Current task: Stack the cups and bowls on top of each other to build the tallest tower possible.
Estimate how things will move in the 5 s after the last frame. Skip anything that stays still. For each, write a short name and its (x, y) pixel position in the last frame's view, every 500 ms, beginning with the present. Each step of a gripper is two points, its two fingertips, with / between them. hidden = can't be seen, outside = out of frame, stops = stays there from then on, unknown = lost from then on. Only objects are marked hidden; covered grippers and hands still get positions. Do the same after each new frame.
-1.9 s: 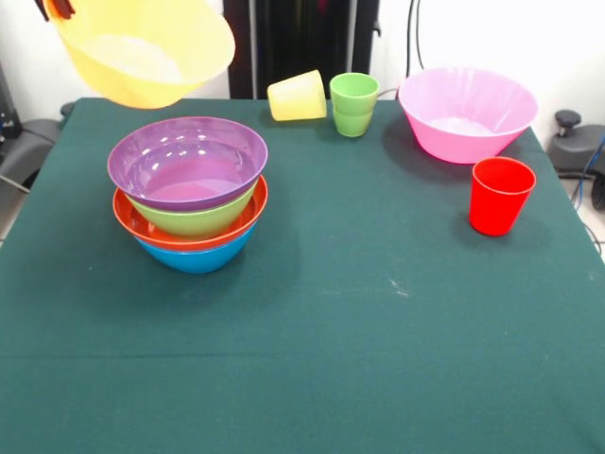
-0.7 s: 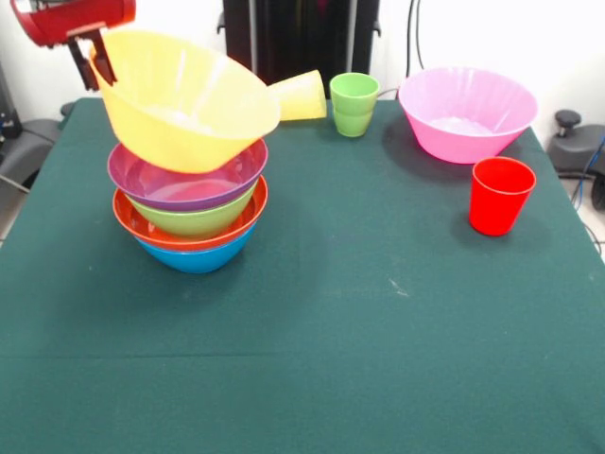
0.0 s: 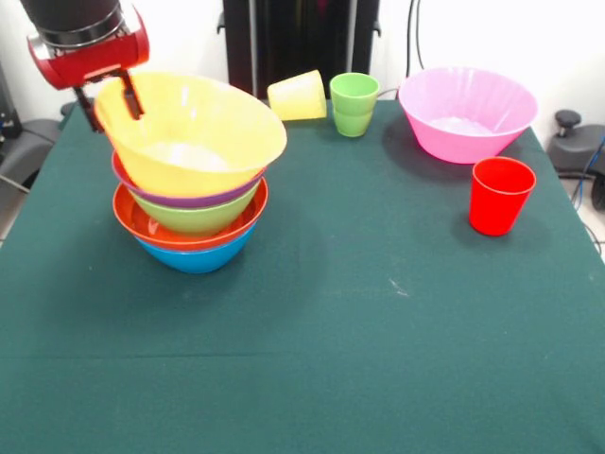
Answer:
gripper: (133, 122)/(116, 127) (139, 128)/(101, 140) (105, 122)/(63, 134) (71, 41)/(24, 53) outside outside outside (244, 6)/(201, 5) (181, 28)/(138, 27) (77, 65)/(38, 64) (41, 116)/(3, 120)

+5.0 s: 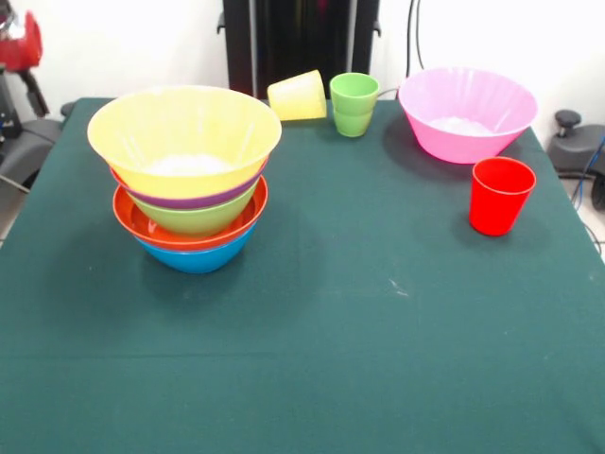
yellow bowl: (184, 142) (184, 142) (184, 142) (184, 142) (184, 142) (184, 142) (188, 142) (194, 142) (195, 142) (199, 141) (202, 140)
purple bowl: (189, 166) (189, 166) (189, 166) (189, 166) (189, 166) (189, 166) (192, 166) (197, 166) (198, 166) (201, 164) (204, 164)
green bowl: (193, 191) (193, 191) (193, 191) (193, 191) (193, 191) (193, 191) (195, 191) (199, 191) (200, 191) (203, 189) (206, 188)
gripper: (41, 116)/(3, 120) (61, 175)/(26, 183) (101, 204)/(68, 214) (91, 220)/(57, 228) (81, 232)/(46, 240) (80, 245)/(43, 253) (106, 255)/(70, 264) (118, 262)/(82, 272) (120, 263)/(84, 273) (126, 257)/(91, 267) (130, 252)/(96, 262)

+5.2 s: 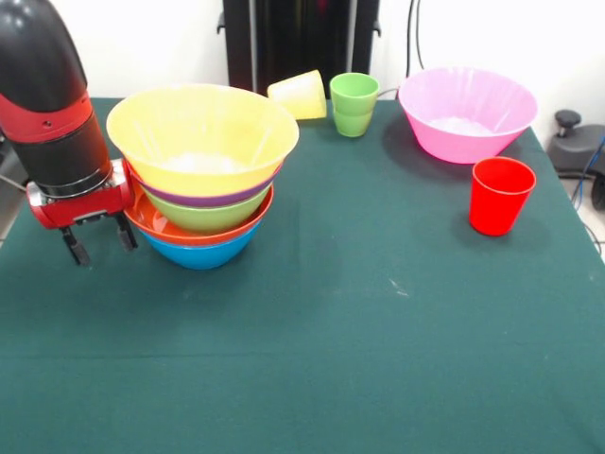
yellow bowl: (202, 140) (203, 140) (207, 139) (218, 137) (232, 133) (222, 135) (207, 139) stops
purple bowl: (204, 164) (205, 164) (209, 163) (219, 161) (231, 157) (223, 159) (210, 163) stops
green bowl: (206, 188) (206, 188) (210, 188) (219, 185) (230, 183) (223, 184) (213, 187) stops
orange bowl: (198, 201) (198, 201) (202, 200) (210, 197) (220, 194) (214, 196) (205, 200) stops
blue bowl: (199, 222) (199, 222) (202, 221) (210, 219) (217, 216) (214, 218) (208, 220) stops
gripper: (130, 252)/(96, 262) (131, 251)/(96, 261) (133, 250)/(99, 260) (141, 246)/(107, 256) (153, 241)/(118, 251) (134, 229)/(99, 239) (4, 145)/outside outside outside (21, 186)/outside (82, 213)/(50, 226)

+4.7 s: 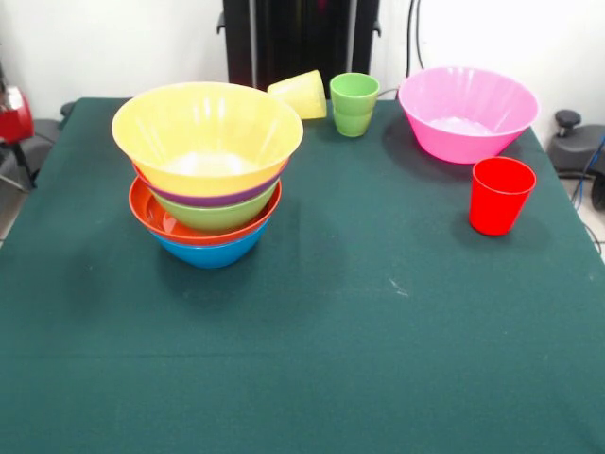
gripper: (23, 188)/outside (86, 215)/(54, 228) (110, 227)/(80, 240) (109, 227)/(79, 240) (109, 229)/(78, 242) (113, 232)/(81, 244) (115, 234)/(83, 244) (115, 234)/(83, 244) (117, 235)/(85, 245) (117, 232)/(84, 242) (122, 229)/(89, 239)

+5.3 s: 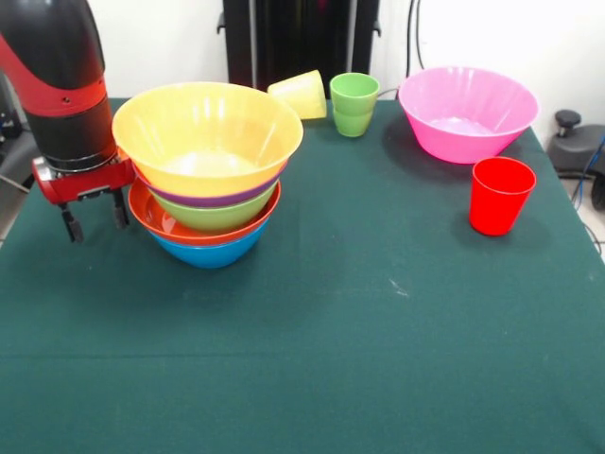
gripper: (123, 229)/(90, 239) (123, 228)/(91, 238) (124, 227)/(91, 237) (127, 226)/(94, 236) (130, 226)/(97, 236) (94, 200)/(59, 209) (15, 130)/outside (0, 80)/outside (24, 61)/outside (72, 62)/(27, 72) (122, 89)/(78, 99)

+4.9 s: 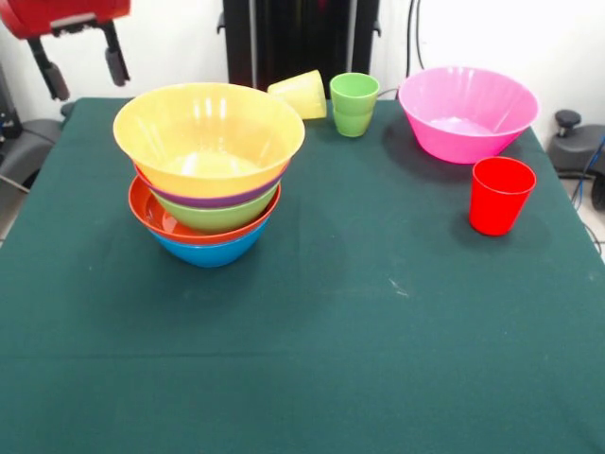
gripper: (121, 87)/(77, 98) (190, 102)/(150, 113) (178, 18)/(135, 28) outside outside outside (245, 19)/(198, 22) (255, 84)/(214, 90) (254, 103)/(216, 110) (257, 56)/(216, 63) outside

